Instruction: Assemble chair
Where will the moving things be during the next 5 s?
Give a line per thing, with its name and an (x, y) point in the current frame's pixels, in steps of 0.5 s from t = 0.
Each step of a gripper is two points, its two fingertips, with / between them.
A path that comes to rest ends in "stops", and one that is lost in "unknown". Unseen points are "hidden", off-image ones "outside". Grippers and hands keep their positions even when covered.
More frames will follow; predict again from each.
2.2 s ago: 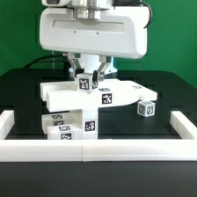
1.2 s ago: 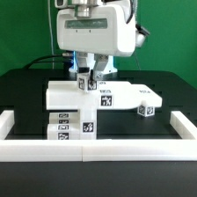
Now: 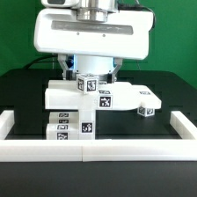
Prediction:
white chair assembly: (94, 106) (94, 106) (95, 107) (96, 107) (97, 107) (98, 107) stops
gripper: (71, 79)/(106, 82) (70, 79)/(105, 82) (80, 80)/(95, 82) (80, 80)/(96, 82) (81, 81)/(95, 82) (75, 79)/(100, 82) (87, 66)/(118, 67) (94, 67)/(124, 68) (114, 67)/(142, 68) (118, 71)/(146, 72) (130, 83)/(157, 86)

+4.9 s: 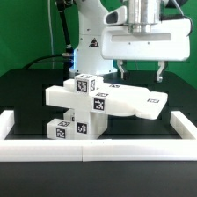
white cube nut with tags: hidden hidden hidden hidden hidden hidden hidden (140, 74) (132, 64) (115, 56) (105, 55)
gripper: (129, 80)/(155, 82) (133, 91)/(159, 94) (132, 96)/(157, 100) (129, 103)/(154, 107) (132, 105)/(157, 110) (139, 106)/(152, 108) (140, 106)/(151, 108) (139, 85)/(150, 87) (120, 54)/(134, 54) (112, 55)/(126, 55) (96, 52)/(111, 52)

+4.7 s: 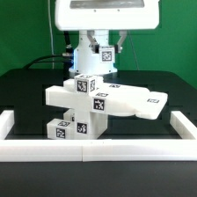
white cube nut with tags: (107, 54) (103, 55) (100, 63) (99, 65) (98, 68) (99, 70) (101, 72) (100, 73) (98, 74) (97, 74) (97, 75)
gripper: (100, 53)/(114, 53) (96, 53)/(110, 53) (92, 61)/(106, 61) (92, 63)/(106, 64) (91, 66)/(105, 67) (91, 67)/(105, 68) (93, 69)/(107, 70) (91, 71)/(105, 72) (89, 72)/(103, 73) stops

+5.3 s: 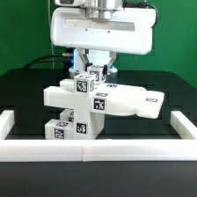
white cube nut with tags: (84, 84) (83, 84) (83, 84) (81, 84) (81, 83) stops
gripper: (90, 72)/(104, 73) (93, 72)/(104, 74) (95, 72)/(104, 74) (97, 72)/(104, 74) (90, 72)/(114, 76) (85, 73)/(116, 75) (83, 73)/(115, 75) (82, 73)/(113, 74) (91, 73)/(105, 74) (92, 73)/(105, 75) (94, 73)/(105, 75)

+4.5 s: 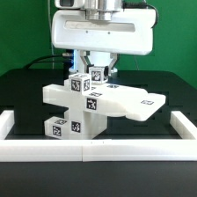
white cube nut with tags: (80, 83) (79, 83) (78, 83) (77, 83) (77, 83) (77, 83) (77, 83) (77, 83) (77, 82) stops
gripper: (92, 73)/(105, 75) (94, 73)/(105, 75) (97, 73)/(105, 75) (99, 73)/(105, 75) (93, 73)/(115, 76) (88, 73)/(119, 75) (84, 74)/(116, 75) (87, 74)/(112, 75) (93, 74)/(107, 75) (96, 74)/(108, 75) (98, 74)/(107, 75)

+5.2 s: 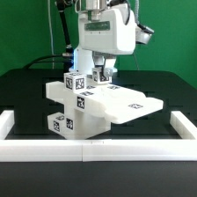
gripper: (100, 74)/(106, 75) (104, 74)/(105, 76) (100, 73)/(113, 76) (93, 73)/(119, 75) (87, 74)/(119, 75) (84, 74)/(116, 75) (93, 74)/(107, 75) (94, 74)/(107, 75) (97, 74)/(106, 76) (100, 74)/(104, 76) (104, 75)/(104, 76)

